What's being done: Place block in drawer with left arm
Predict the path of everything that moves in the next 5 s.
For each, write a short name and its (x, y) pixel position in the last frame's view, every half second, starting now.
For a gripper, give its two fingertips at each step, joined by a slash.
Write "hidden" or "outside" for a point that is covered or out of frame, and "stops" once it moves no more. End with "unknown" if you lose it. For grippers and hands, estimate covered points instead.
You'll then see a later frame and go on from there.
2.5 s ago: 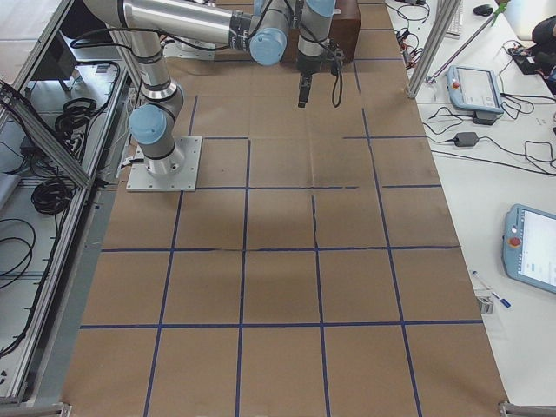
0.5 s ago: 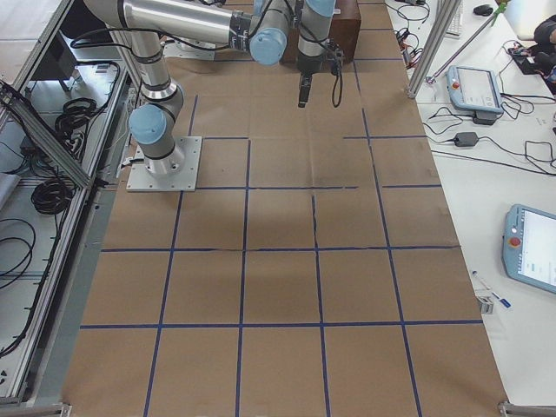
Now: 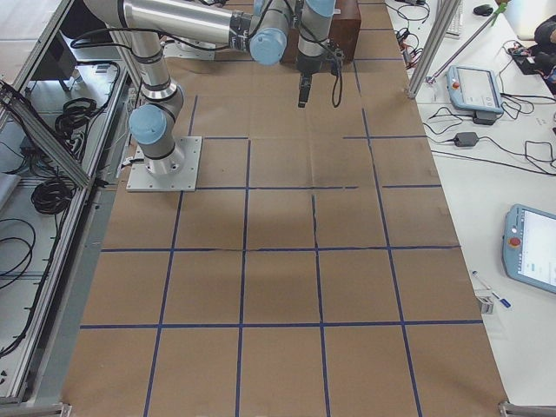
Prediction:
robot's left gripper: outside outside outside outside outside outside outside/(311, 1) outside/(311, 0) outside outside outside

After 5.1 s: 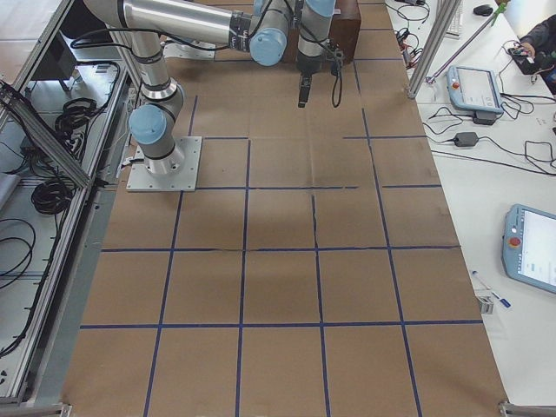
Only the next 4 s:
robot's left gripper: outside outside/(290, 0) stops

